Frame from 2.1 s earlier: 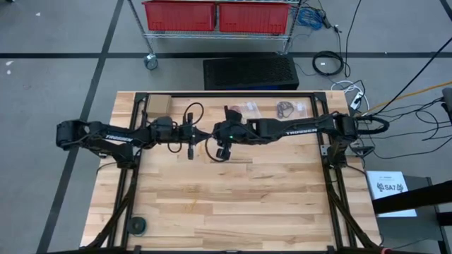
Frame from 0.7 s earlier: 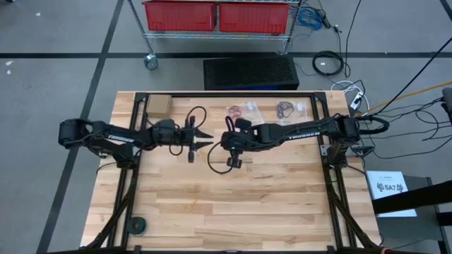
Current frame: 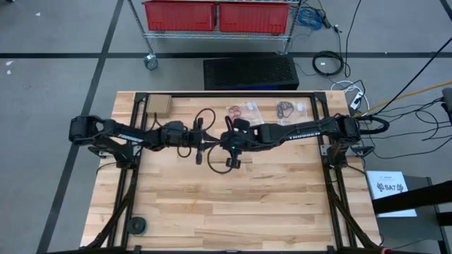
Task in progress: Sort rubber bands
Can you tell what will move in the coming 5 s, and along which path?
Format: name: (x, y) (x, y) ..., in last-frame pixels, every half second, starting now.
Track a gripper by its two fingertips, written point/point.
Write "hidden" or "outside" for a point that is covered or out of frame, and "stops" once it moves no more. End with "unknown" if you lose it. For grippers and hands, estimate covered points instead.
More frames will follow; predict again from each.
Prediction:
robot's left gripper: (221, 140)/(221, 142) (221, 144)/(221, 145) (221, 143)/(220, 146) (220, 143)/(220, 143) (220, 141)/(220, 141) (217, 138)/(217, 138) stops
robot's right gripper: (226, 144)/(226, 144) (224, 144)/(224, 144) (221, 144)/(221, 144) (222, 145)/(222, 144) (226, 146)/(227, 146) (234, 147)/(234, 147) (242, 149)/(242, 149) (246, 152)/(247, 151) (249, 152)/(250, 148) (229, 140)/(229, 140) (225, 137)/(225, 137)

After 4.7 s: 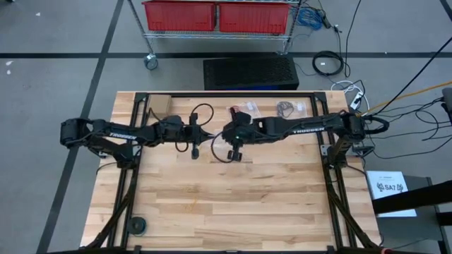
robot's left gripper: (215, 137)/(215, 137) (215, 137)/(215, 137) (215, 138)/(215, 138) (215, 138)/(215, 138) (215, 139)/(215, 139) (215, 139)/(215, 139) (216, 142)/(216, 142) (216, 143)/(216, 143) (221, 146)/(221, 146) stops
robot's right gripper: (227, 137)/(227, 137) (224, 135)/(224, 135) (225, 132)/(225, 132) (223, 134)/(223, 134) (220, 140)/(220, 140) (216, 147)/(216, 147) (218, 144)/(218, 143) (215, 152)/(217, 145) (220, 152)/(221, 147) (223, 151)/(223, 151) (222, 155)/(222, 155)

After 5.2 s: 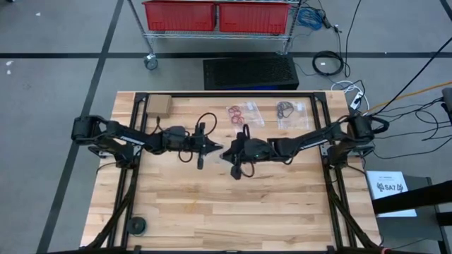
robot's left gripper: (223, 146)/(223, 146) (223, 148)/(223, 148) (222, 147)/(222, 147) (220, 144)/(220, 144) (219, 140)/(219, 140) (218, 135)/(218, 135) stops
robot's right gripper: (220, 156)/(220, 156) (223, 148)/(223, 148) (226, 151)/(227, 149) (237, 146)/(239, 142) (252, 150)/(254, 145) (261, 157)/(265, 152) (262, 161)/(266, 154) (258, 160)/(262, 154) (259, 162)/(263, 155) stops

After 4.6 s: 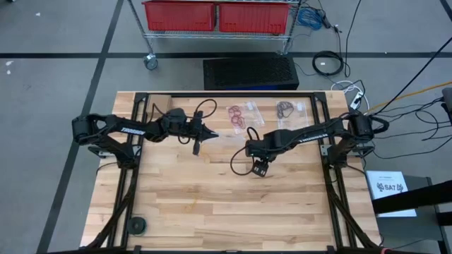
robot's right gripper: (259, 165)/(264, 156) (259, 165)/(263, 155) (258, 160)/(262, 150) (251, 141)/(256, 131) (252, 145)/(254, 139) (254, 151)/(254, 151) (238, 140)/(238, 140) (229, 132)/(229, 132) (225, 134)/(225, 134) (225, 134)/(225, 134) (228, 137)/(228, 137)

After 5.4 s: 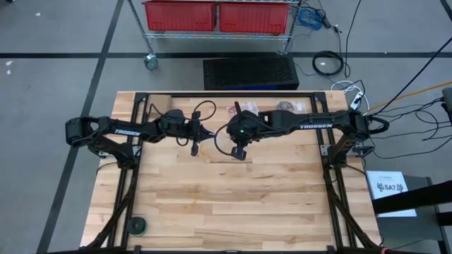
clear plastic zip bag: (218, 143) (218, 143) (220, 144) (222, 145) stops
robot's right gripper: (231, 139)/(231, 139) (231, 140)/(231, 140) (233, 142)/(233, 142) (231, 143)/(231, 143) (229, 143)/(229, 143) (228, 144)/(228, 144) (227, 141)/(227, 141) (224, 142)/(224, 142) (226, 144)/(226, 144) (225, 144)/(225, 144) (221, 147)/(221, 147)

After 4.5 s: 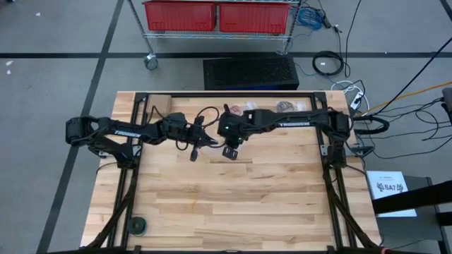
robot's right gripper: (225, 144)/(225, 144) (221, 147)/(221, 147) (221, 146)/(222, 142) (221, 144)/(223, 138) (232, 145)/(234, 139) (231, 161)/(232, 154) (226, 162)/(228, 153) (226, 156)/(228, 148) (229, 150)/(230, 148) (228, 145)/(228, 144) (227, 144)/(227, 144)

